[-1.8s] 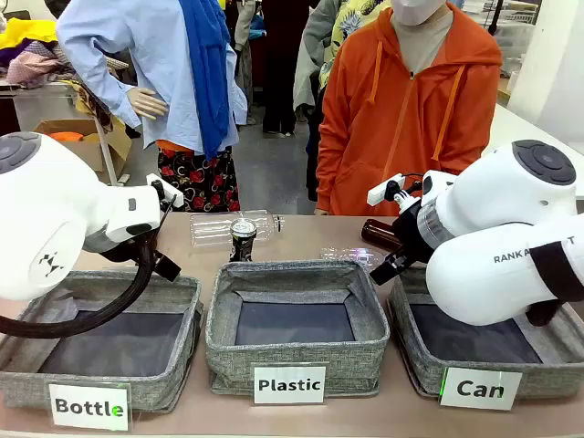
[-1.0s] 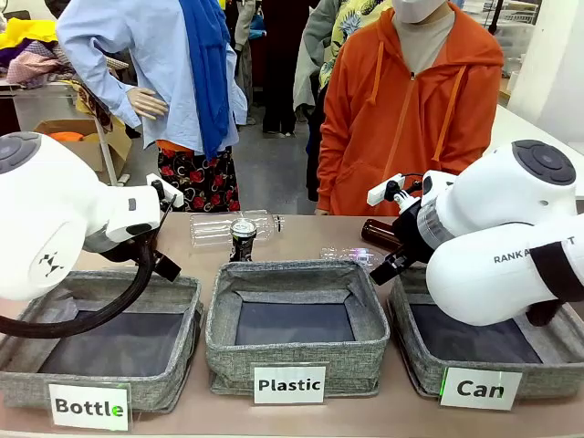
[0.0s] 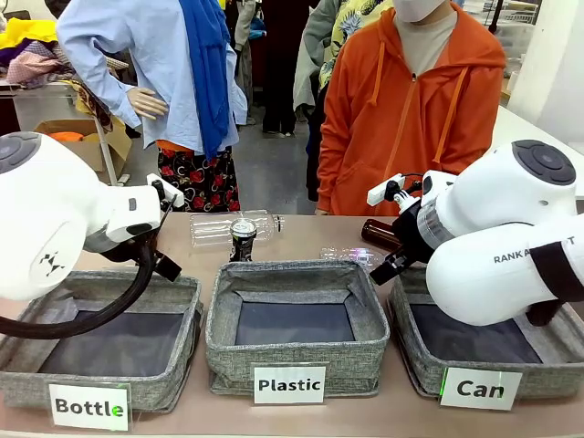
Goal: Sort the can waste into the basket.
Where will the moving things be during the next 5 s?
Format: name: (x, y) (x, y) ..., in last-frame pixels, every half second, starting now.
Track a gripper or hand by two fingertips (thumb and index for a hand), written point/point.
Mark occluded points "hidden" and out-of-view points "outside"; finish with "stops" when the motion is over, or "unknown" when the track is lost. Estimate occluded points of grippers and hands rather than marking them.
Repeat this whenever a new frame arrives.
small plastic bottle with blue cap: (358, 259) (358, 259) (358, 259) (358, 259) (358, 259) (358, 259) (358, 259) (354, 258) (335, 242) (306, 290) (308, 324)
hand on the right: outside outside outside outside outside outside (370, 193)/(366, 202) (363, 240)/(359, 248) (347, 238)/(346, 253) (311, 271)/(326, 293) (330, 212)/(339, 224)
robot's left gripper: (175, 279)/(143, 257) (176, 243)/(142, 231) (81, 210)/(63, 226) outside outside outside (39, 173)/(37, 201) (158, 211)/(150, 210) (160, 211)/(152, 209) (139, 199)/(147, 186) outside/(31, 190)
robot's right gripper: (402, 256)/(372, 278) (431, 229)/(395, 242) (519, 218)/(496, 202) outside outside stops

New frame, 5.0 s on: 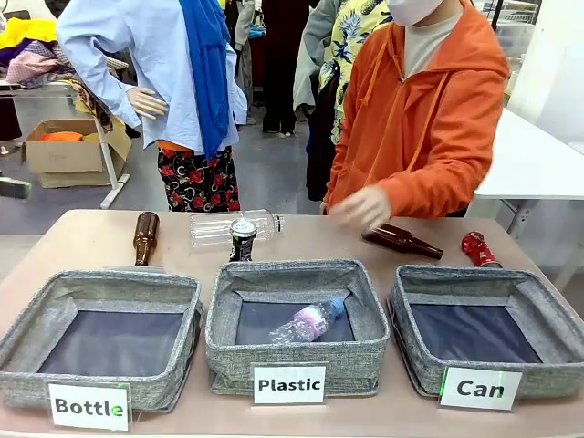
black can: (242, 244) (242, 244) (242, 244) (242, 244) (242, 244) (242, 244) (242, 244) (243, 243) (237, 243) (231, 234) (165, 211)
brown glass bottle: (400, 239) (400, 239) (400, 239) (400, 239) (400, 239) (400, 239) (400, 239) (400, 241) (396, 220) (375, 203) (382, 188)
hand on the left: (327, 214)/(323, 222) (322, 219)/(316, 226) (317, 218)/(311, 226) (313, 218)/(307, 225) (313, 217)/(306, 224) (320, 221)/(315, 228) (324, 221)/(318, 228) (326, 221)/(319, 228) (326, 221)/(319, 228) (318, 214)/(308, 214) (347, 185)/(344, 200)
hand on the right: (330, 212)/(339, 224) (396, 208)/(400, 217) outside outside outside (381, 193)/(375, 198) (397, 227)/(389, 235) (406, 240)/(397, 251) (393, 203)/(408, 220) (382, 188)/(378, 214) (395, 174)/(382, 194)
robot's left gripper: outside/(31, 190) (62, 239)/(92, 214) (168, 257)/(183, 233) (201, 250)/(207, 226) (223, 248)/(224, 226) (236, 252)/(237, 230) (245, 249)/(244, 228) (256, 246)/(256, 242) (259, 246)/(259, 246) (257, 238)/(257, 238) (200, 199)/(200, 199)

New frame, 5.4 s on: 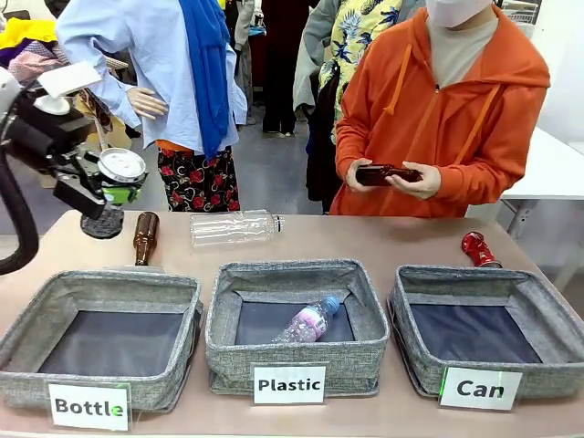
black can: (112, 193) hidden hidden hidden hidden hidden (203, 185) (365, 233) (473, 256) (485, 249) (479, 270)
brown glass bottle: (388, 175) (265, 234) (157, 292) (148, 332) (133, 339) (112, 339) stops
hand on the left: (370, 162)/(372, 188) (272, 209)/(266, 220) (184, 258)/(171, 255) (168, 273)/(152, 278) outside outside (302, 214)/(297, 221) (302, 214)/(297, 221) (302, 214)/(297, 221) outside (232, 193)/(209, 196)
hand on the right: (404, 163)/(386, 178) (389, 165)/(373, 184) (379, 167)/(364, 190) (379, 170)/(364, 194) (366, 162)/(356, 181) (350, 151)/(345, 164) (336, 142)/(330, 156) outside outside outside outside
robot's left gripper: (151, 208)/(152, 208) (174, 198)/(174, 198) outside outside outside outside (233, 208)/(233, 208) (392, 261)/(392, 261) (522, 296)/(522, 296) (501, 273)/(502, 273) (499, 283)/(502, 268)

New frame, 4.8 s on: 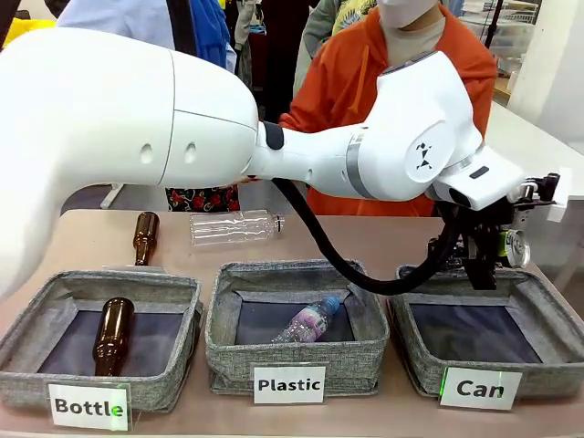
black can: (478, 250) (482, 299) (491, 332) (503, 339) (509, 349) stops
brown glass bottle: (145, 239) (145, 239) (143, 233) (139, 235) (144, 276) (149, 305) (154, 333) stops
hand on the left: (255, 179)/(235, 183) (196, 215)/(170, 215) (160, 230)/(130, 228) (163, 223)/(126, 227) (171, 242)/(134, 251) (180, 229)/(154, 237) (189, 217)/(173, 223) outside (297, 214)/(293, 220) (296, 213)/(290, 218) (296, 213)/(287, 216)
hand on the right: outside outside outside (324, 163)/(323, 179) (324, 161)/(324, 178) (331, 163)/(330, 180) (339, 165)/(337, 182) (355, 157)/(350, 174) (339, 149)/(335, 164) (331, 145)/(327, 160) (334, 146)/(330, 161)
robot's left gripper: (496, 289)/(502, 256) (493, 289)/(502, 250) (493, 285)/(501, 245) (479, 272)/(486, 234) (362, 253)/(373, 215) (337, 259)/(346, 220) (339, 260)/(347, 221) (307, 246)/(312, 214) (149, 228)/(144, 218) (60, 235)/(53, 256) (67, 238)/(58, 257)
robot's right gripper: outside outside outside outside outside outside outside outside (532, 233)/(544, 180) (449, 267)/(447, 217) (451, 275)/(448, 226)

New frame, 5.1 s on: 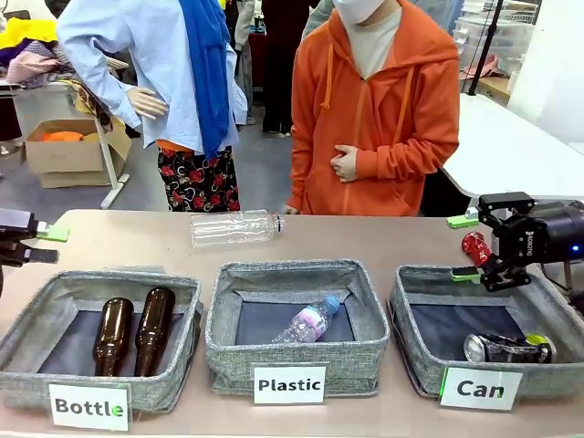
small plastic bottle with blue cap: (306, 323) (306, 323) (306, 323) (306, 323) (306, 323) (310, 325) (328, 332) stops
large clear plastic bottle: (235, 228) (235, 228) (235, 229) (241, 224) (259, 228) (287, 291) (292, 315) stops
hand on the left: (296, 213)/(287, 215) (253, 193)/(238, 192) (232, 206)/(231, 214) (225, 207)/(235, 220) (243, 208)/(258, 220) (269, 254)/(285, 270) (278, 210)/(284, 218) (290, 207)/(283, 208) (301, 216)/(296, 222) (297, 214)/(291, 221) (301, 216)/(296, 222)
hand on the right: (335, 147)/(331, 162) (357, 152)/(350, 168) (360, 154)/(353, 169) (362, 154)/(355, 170) (364, 155)/(358, 172) (368, 158)/(364, 175) (362, 156)/(356, 173) (348, 150)/(342, 166) (336, 144)/(330, 159) (328, 139)/(323, 153) (339, 142)/(333, 157)
robot's right gripper: (451, 274)/(448, 224) (451, 274)/(447, 224) (461, 278)/(449, 234) (546, 223)/(507, 207) (565, 205)/(519, 194) (558, 212)/(514, 205) (519, 230)/(483, 225) (502, 257)/(467, 253) (494, 264)/(463, 262) (486, 260)/(464, 259) (479, 260)/(469, 260)

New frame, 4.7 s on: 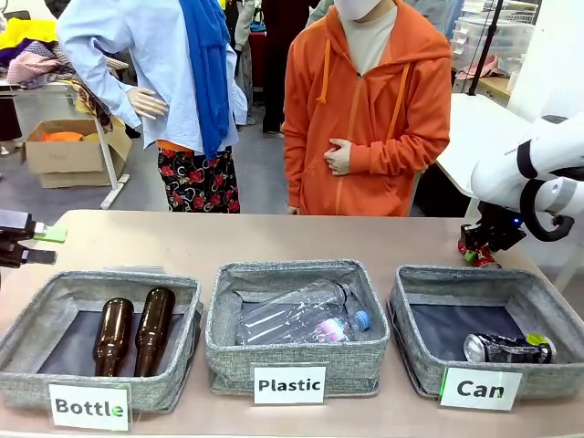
crushed red can: (478, 254) (477, 254) (483, 227) (520, 258) (549, 281) (534, 284) (485, 333) (466, 352) stops
hand on the left: (297, 214)/(290, 221) (305, 216)/(299, 223) (313, 219)/(307, 225) stops
hand on the right: (330, 141)/(325, 155) (344, 142)/(339, 158) (360, 145)/(352, 161) stops
robot's right gripper: (475, 260)/(474, 260) (479, 260)/(469, 260) (481, 230)/(473, 230) (508, 237)/(506, 239) (548, 289)/(554, 295) (538, 273)/(547, 287) (535, 272)/(545, 290) (526, 265)/(536, 283) (458, 237)/(447, 215) (409, 241)/(399, 207) (418, 237)/(407, 204)

